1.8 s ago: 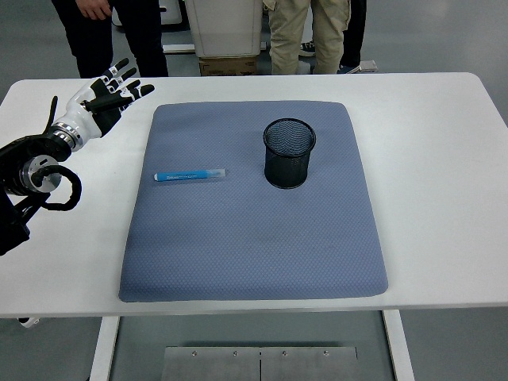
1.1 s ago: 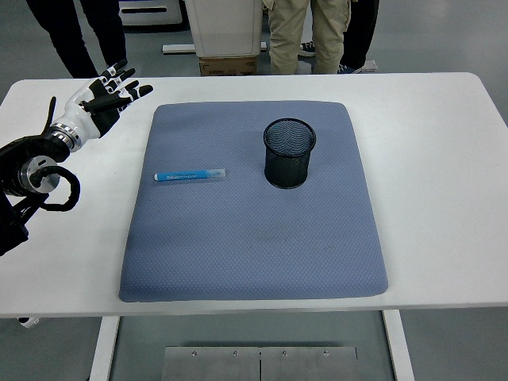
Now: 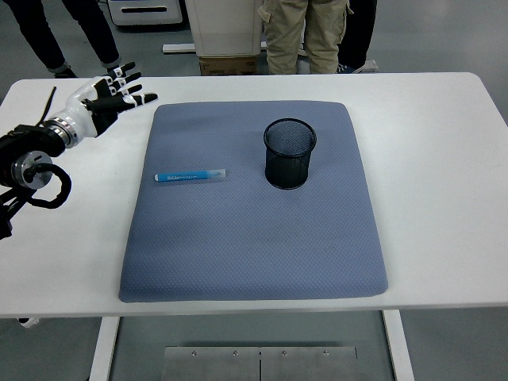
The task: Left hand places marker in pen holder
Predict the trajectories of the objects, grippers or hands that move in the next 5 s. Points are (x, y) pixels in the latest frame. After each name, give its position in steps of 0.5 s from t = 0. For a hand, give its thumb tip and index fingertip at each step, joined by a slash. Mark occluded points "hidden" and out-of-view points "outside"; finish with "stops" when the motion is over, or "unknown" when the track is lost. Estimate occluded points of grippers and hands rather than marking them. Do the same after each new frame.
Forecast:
blue marker: (190, 175) (190, 175) (190, 175) (190, 175) (190, 175) (190, 175) (190, 175) (189, 177) (189, 180) (188, 183) (188, 185)
black and white left robot hand: (156, 97)/(134, 64) (177, 126)/(172, 81) (190, 155)/(203, 101) (176, 179)/(207, 130) (187, 189)/(222, 143) (175, 195)/(212, 153) (166, 200)/(206, 161) (176, 201)/(211, 168) (184, 197)/(211, 177) (188, 192)/(208, 182) (188, 191)/(205, 184)

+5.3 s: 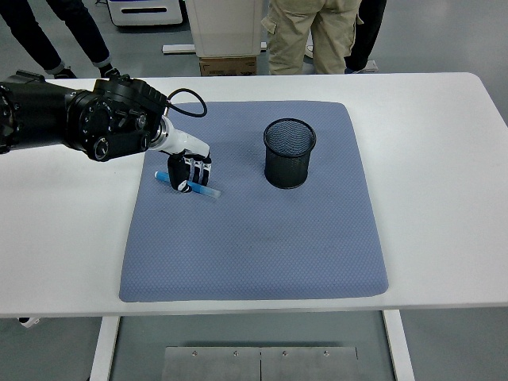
blue marker: (187, 185) (187, 188) (187, 181) (189, 178) (189, 185) (188, 187) (190, 184) (203, 167) (222, 142) (259, 131) (299, 129)
black and white left robot hand: (188, 190)/(204, 185) (187, 195)/(202, 190) (193, 190)/(202, 191) (196, 186)/(208, 184) (196, 190)/(212, 184) (195, 191)/(209, 188) (195, 188)/(209, 185) (208, 171)/(222, 167) (228, 146)/(242, 142) (264, 134)/(280, 130) (302, 130)/(320, 125)

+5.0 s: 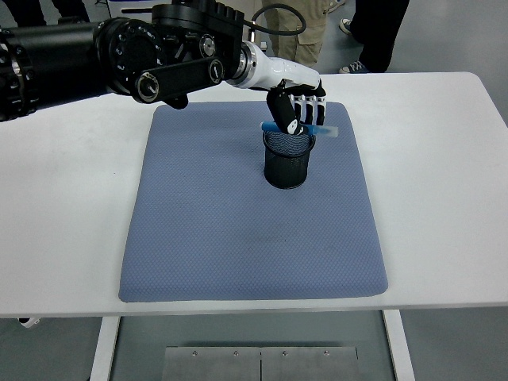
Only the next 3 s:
blue marker: (299, 129) (310, 122) (314, 127) (291, 150) stops
black and white left robot hand: (302, 130)/(320, 125) (311, 123)/(328, 114) (316, 123)/(336, 113) (315, 124)/(338, 73) (288, 99)/(291, 31) (227, 61)/(203, 11) (172, 64)/(139, 32)

